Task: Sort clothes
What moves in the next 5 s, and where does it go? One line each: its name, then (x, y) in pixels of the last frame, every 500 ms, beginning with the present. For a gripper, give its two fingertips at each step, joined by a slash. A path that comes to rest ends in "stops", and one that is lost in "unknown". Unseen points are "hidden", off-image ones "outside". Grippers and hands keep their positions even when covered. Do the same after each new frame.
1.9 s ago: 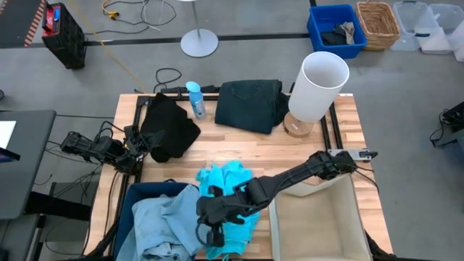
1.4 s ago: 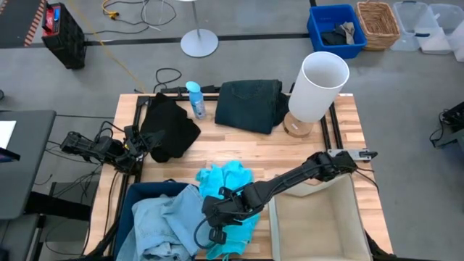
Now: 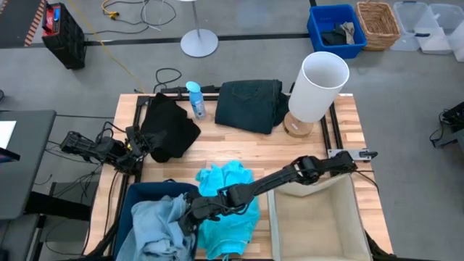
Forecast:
robot's right gripper: (177, 221)/(177, 221) (171, 223)/(173, 221) (169, 220)/(172, 211) (173, 213)/(176, 200) (171, 193)/(173, 182) (200, 161)/(201, 157) (214, 174)/(214, 173) (220, 200)/(222, 191) (224, 208)/(227, 197) (218, 210)/(222, 199) (223, 209)/(226, 203)

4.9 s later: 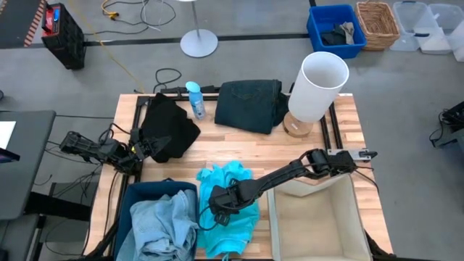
turquoise shorts: (227, 209) (224, 202) (204, 191) (174, 189) (169, 209) (168, 216) stops
robot's right gripper: (222, 210)/(226, 202) (221, 204)/(221, 204) (201, 180)/(201, 180) (180, 181)/(180, 181) (155, 225)/(155, 225) (163, 232)/(163, 227) (160, 234)/(158, 220) (160, 229)/(158, 220) (175, 220)/(175, 220) (176, 227)/(176, 227) (175, 226)/(176, 220)

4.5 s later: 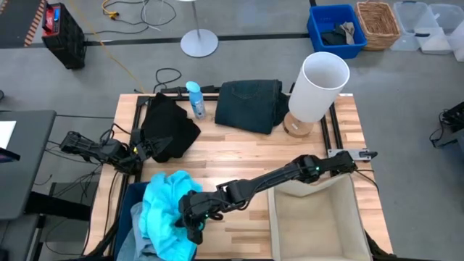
turquoise shorts: (170, 214) (170, 213) (172, 213) (172, 213) (173, 213) (168, 214) (160, 216) (157, 215) stops
robot's left gripper: (172, 138)/(172, 138) (173, 139)/(173, 139) (170, 140)/(170, 140) (163, 145)/(163, 145) (173, 178)/(172, 178) (172, 218)/(172, 219) (143, 224)/(143, 225) (145, 227)/(145, 228) (150, 222)/(150, 225) (142, 220)/(140, 226) (154, 150)/(157, 156)
robot's right gripper: (176, 227)/(176, 227) (175, 226)/(176, 220) (178, 216)/(177, 201) (192, 184)/(192, 183) (205, 145)/(205, 145) (214, 140)/(214, 140) (214, 140)/(214, 140) (213, 140)/(213, 140) (213, 140)/(213, 140) (214, 145)/(214, 145) (216, 159)/(216, 159)

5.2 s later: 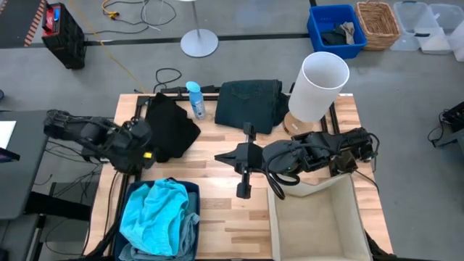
black garment: (168, 129) (168, 129) (168, 129) (168, 129) (168, 130) (169, 132) (174, 135) (179, 132) (194, 132) (227, 151) (268, 168)
robot's left gripper: (151, 139)/(157, 147) (168, 130)/(176, 137) (165, 123)/(174, 130) (162, 129)/(171, 137) (160, 136)/(170, 143) (164, 145)/(169, 148) (169, 142)/(169, 143) (165, 124)/(165, 124) (166, 115)/(166, 115) (206, 130)/(206, 130) (254, 153)/(254, 154)
robot's right gripper: (216, 159)/(216, 159) (218, 159)/(218, 159) (231, 161)/(231, 161) (234, 167)/(234, 167) (230, 156)/(230, 156) (228, 150)/(228, 150) (227, 145)/(227, 145) (224, 133)/(224, 133) (220, 114)/(220, 114) (270, 80)/(270, 80) (284, 78)/(284, 78)

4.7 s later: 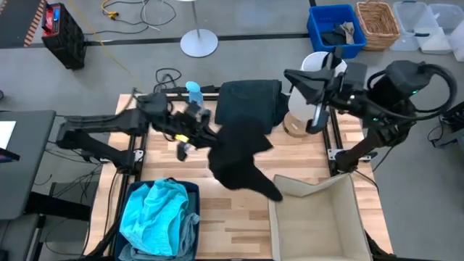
black garment: (240, 159) (287, 175) (307, 209) (303, 212) (301, 216) stops
dark folded jeans: (251, 105) (251, 105) (251, 105) (251, 105) (251, 105) (251, 105) (251, 105) (251, 105) (251, 105) (250, 110) (251, 118)
robot's left gripper: (224, 142)/(224, 142) (274, 155)/(274, 155) (298, 199)/(298, 199) (301, 205)/(300, 206) (299, 184)/(294, 195) (257, 111)/(261, 119) (248, 98)/(258, 105) (240, 83)/(252, 88) (239, 91)/(250, 96) (239, 115)/(249, 118) (236, 127)/(246, 132)
robot's right gripper: (283, 75)/(283, 75) (285, 78)/(285, 78) (303, 78)/(303, 78) (299, 83)/(299, 83) (297, 84)/(297, 84) (296, 87)/(296, 87) (285, 94)/(285, 94) (263, 109)/(263, 109) (263, 117)/(263, 117) (267, 126)/(267, 126) (271, 130)/(271, 130)

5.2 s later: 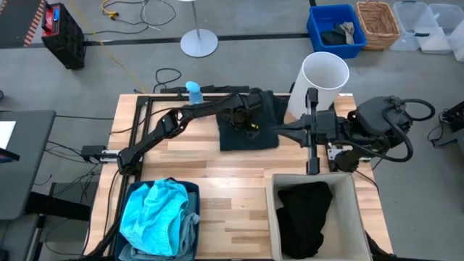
dark folded jeans: (251, 121) (251, 123) (251, 125) (250, 124) (250, 123) (249, 122) (247, 123) (245, 125) (243, 126) (273, 173) (273, 197)
robot's left gripper: (239, 133)/(248, 139) (240, 137)/(244, 148) (235, 142)/(237, 154) (231, 149)/(233, 157) (230, 153)/(230, 153) (234, 132)/(234, 133) (223, 104)/(223, 104) (220, 84)/(220, 84) (221, 95)/(221, 95) (272, 145)/(272, 145) (304, 188)/(304, 188)
robot's right gripper: (271, 131)/(271, 131) (271, 131)/(271, 131) (270, 129)/(270, 129) (265, 129)/(265, 129) (265, 127)/(265, 127) (265, 127)/(265, 127) (264, 126)/(264, 126) (263, 121)/(263, 121) (274, 98)/(274, 98) (292, 88)/(292, 88) (284, 95)/(284, 95)

